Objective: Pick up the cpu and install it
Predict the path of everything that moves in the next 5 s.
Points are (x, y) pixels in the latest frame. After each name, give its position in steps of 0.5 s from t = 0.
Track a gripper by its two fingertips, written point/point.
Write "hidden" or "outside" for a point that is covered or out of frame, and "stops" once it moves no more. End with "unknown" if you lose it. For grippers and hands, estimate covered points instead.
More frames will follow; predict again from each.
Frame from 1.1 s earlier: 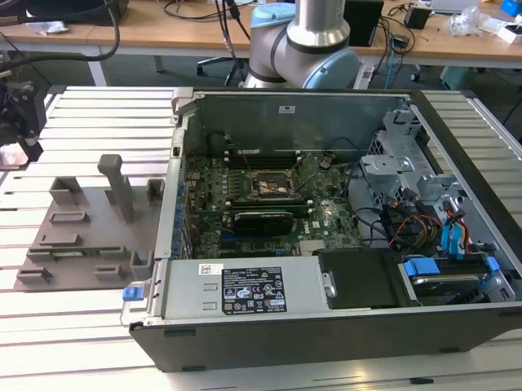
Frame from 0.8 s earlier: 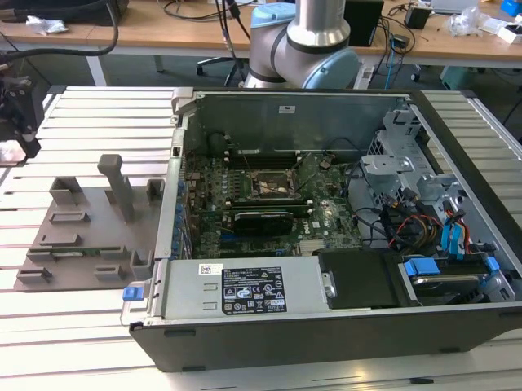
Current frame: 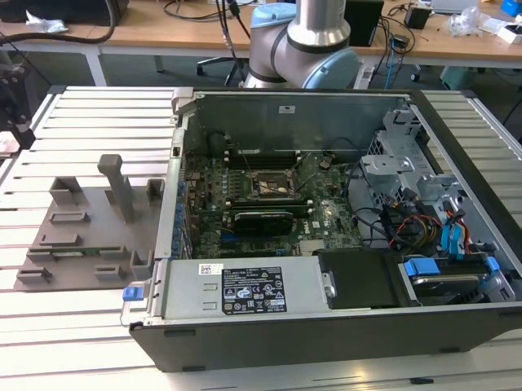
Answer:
silver square CPU: (2, 145) hidden hidden hidden hidden hidden hidden hidden (0, 112) (7, 112) (19, 112)
gripper: (39, 162)/(4, 164) (36, 157)/outside (33, 153)/outside (30, 147)/outside (25, 141)/outside (25, 140)/outside (28, 133)/outside (28, 133)/outside (36, 133)/outside (49, 133)/(12, 135) (59, 133)/(22, 134)

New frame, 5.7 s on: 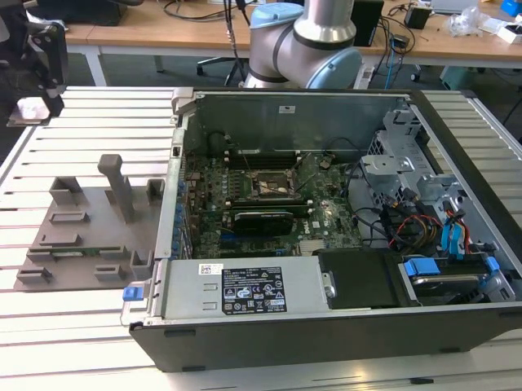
silver square CPU: (30, 112) (40, 112) (50, 112) (59, 112) (70, 112) (82, 112) (94, 112) (105, 112) (114, 112) (125, 112) (136, 112)
gripper: (68, 132)/(32, 134) (75, 132)/(39, 134) (84, 132)/(48, 134) (94, 132)/(58, 133) (103, 131)/(67, 133) (115, 131)/(80, 133) (125, 131)/(90, 133) (135, 130)/(100, 132) (146, 130)/(111, 132) (154, 130)/(120, 132) (165, 130)/(130, 131)

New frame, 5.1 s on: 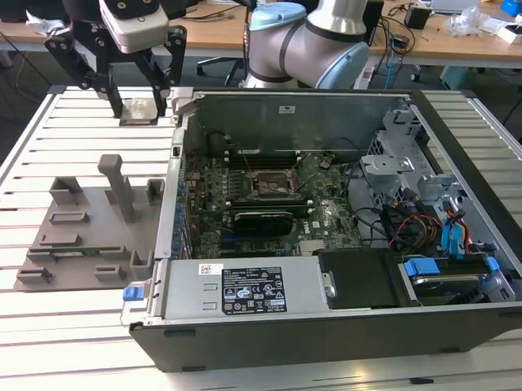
silver square CPU: (139, 112) (148, 112) (158, 112) (168, 112) (177, 111) (186, 111) (192, 114) (200, 117) (209, 119) (218, 122) (226, 124)
gripper: (166, 130)/(131, 131) (174, 129)/(139, 131) (184, 129)/(149, 131) (191, 129)/(157, 130) (201, 128)/(168, 130) (208, 128)/(175, 130) (214, 131)/(181, 133) (221, 133)/(189, 135) (227, 134)/(195, 136) (237, 136)/(206, 138) (244, 137)/(213, 139)

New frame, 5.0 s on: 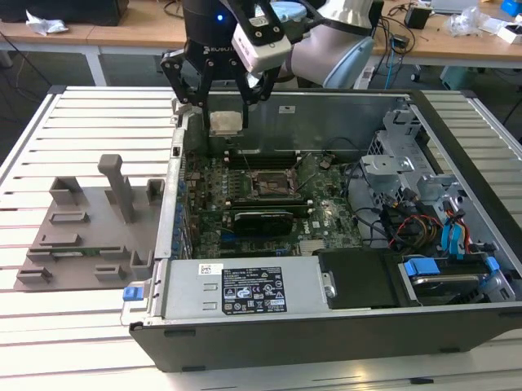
silver square CPU: (226, 124) (235, 126) (243, 127) (248, 129) (256, 132) (262, 134) (268, 135) (272, 137) stops
gripper: (244, 137)/(213, 139) (252, 139)/(221, 140) (259, 140)/(228, 141) (265, 141)/(235, 143) (272, 143)/(242, 145) (277, 145)/(247, 147) (282, 146)/(253, 148) (286, 148)/(257, 150) stops

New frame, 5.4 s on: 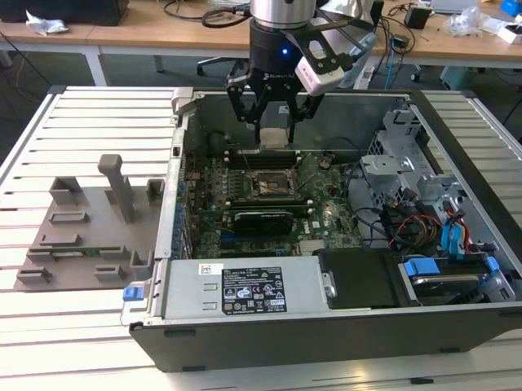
silver square CPU: (274, 139) (274, 141) (274, 143) (274, 145) (274, 147) stops
gripper: (285, 148)/(258, 149) (285, 150)/(258, 152) (285, 151)/(258, 153) (285, 153)/(258, 154) (285, 155)/(258, 157) stops

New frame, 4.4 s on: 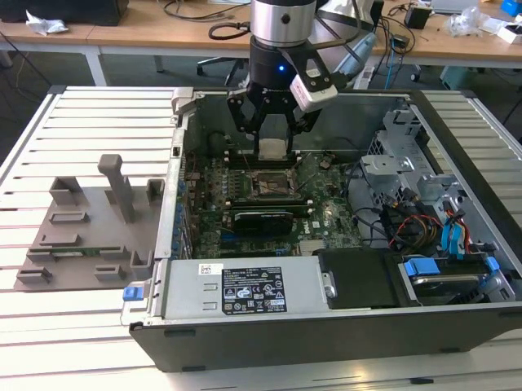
gripper: (284, 158)/(257, 158) (284, 159)/(257, 157) (283, 160)/(256, 157) (282, 162)/(256, 156) (282, 162)/(256, 156) (281, 163)/(255, 156) (280, 164)/(255, 155) (279, 165)/(255, 155) (278, 165)/(255, 155) stops

